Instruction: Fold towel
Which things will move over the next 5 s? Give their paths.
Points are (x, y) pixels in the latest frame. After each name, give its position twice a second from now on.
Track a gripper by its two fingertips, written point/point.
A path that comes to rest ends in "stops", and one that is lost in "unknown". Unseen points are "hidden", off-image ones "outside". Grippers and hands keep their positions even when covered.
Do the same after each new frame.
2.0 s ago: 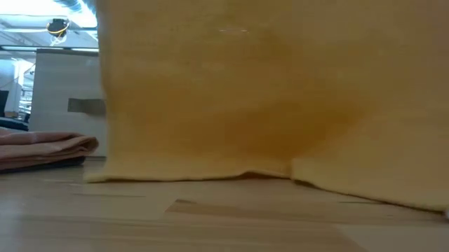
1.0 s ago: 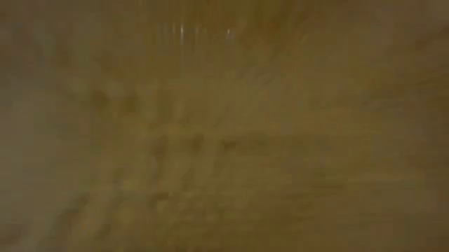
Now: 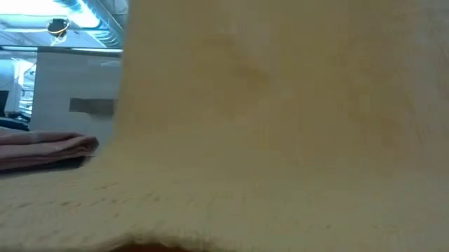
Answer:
yellow towel: (260, 137) (255, 140) (250, 143) (246, 142) (241, 141) (234, 138) (224, 134) (224, 132) (225, 134) (228, 171) (230, 202)

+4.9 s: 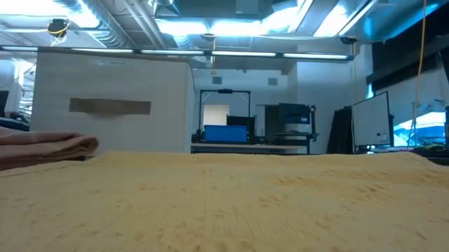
robot's left gripper: outside outside outside outside (366, 185)/(406, 176) (335, 236)/(368, 244) (359, 213)/(399, 213) outside outside outside outside
robot's right gripper: outside outside outside outside/(438, 160) (383, 157)/(374, 153) (368, 172)/(367, 167) (419, 159)/(404, 160) outside/(428, 101) (401, 138)/(388, 135) (384, 182)/(379, 178) (375, 178)/(371, 173)

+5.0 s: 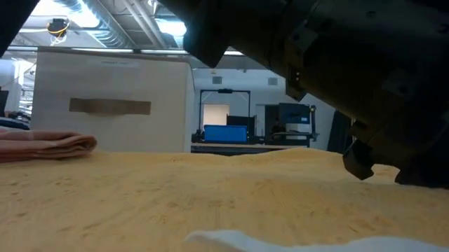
robot's left gripper: outside (421, 47)/outside outside (108, 66)/(103, 62) (80, 118)/(66, 97) (37, 71)/outside outside (1, 67)/outside outside outside outside
robot's right gripper: (375, 178)/(371, 173) (404, 133)/(387, 131) (400, 126)/(383, 125) (397, 122)/(381, 122) (396, 120)/(380, 120) outside outside outside outside outside outside

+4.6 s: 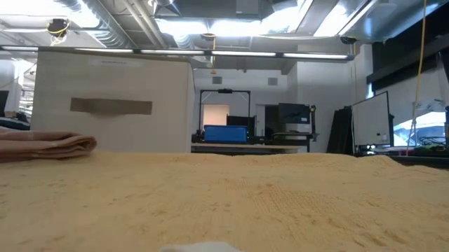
yellow towel: (224, 202) (224, 202) (224, 202) (224, 202) (224, 202) (224, 202) (224, 202) (223, 186) (224, 126) stops

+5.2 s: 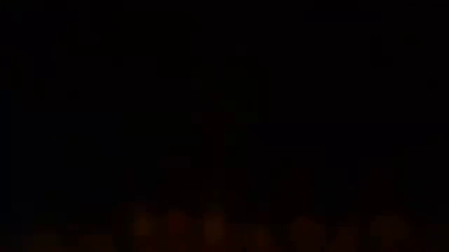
yellow towel: (224, 126) (224, 186) (229, 202) stops
robot's left gripper: outside (115, 148)/(118, 147) (152, 156)/(158, 158) (167, 78)/(165, 65) (188, 132)/(187, 123) (191, 127)/(184, 112) (84, 159)/(39, 156) (89, 182)/(52, 186) (87, 187)/(53, 197) stops

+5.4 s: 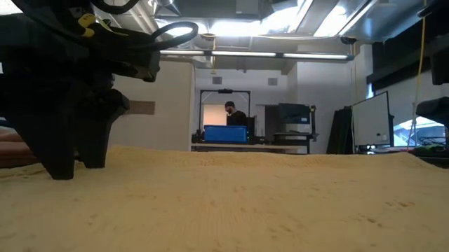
yellow towel: (230, 202) (230, 200) (232, 198) (251, 141) (268, 98) (264, 76) (256, 115) (251, 158) (246, 173) stops
robot's left gripper: (86, 188)/(51, 199) (70, 197)/(59, 201) (63, 195)/(63, 195) (109, 95)/(109, 95) (129, 31)/(129, 31) outside (74, 2)/(74, 0) (104, 114)/(104, 114) (127, 96)/(128, 89) (125, 82)/(123, 71) (144, 98)/(147, 94)
robot's right gripper: outside outside outside outside (411, 41)/(411, 41) outside outside outside outside outside (393, 105)/(382, 99)

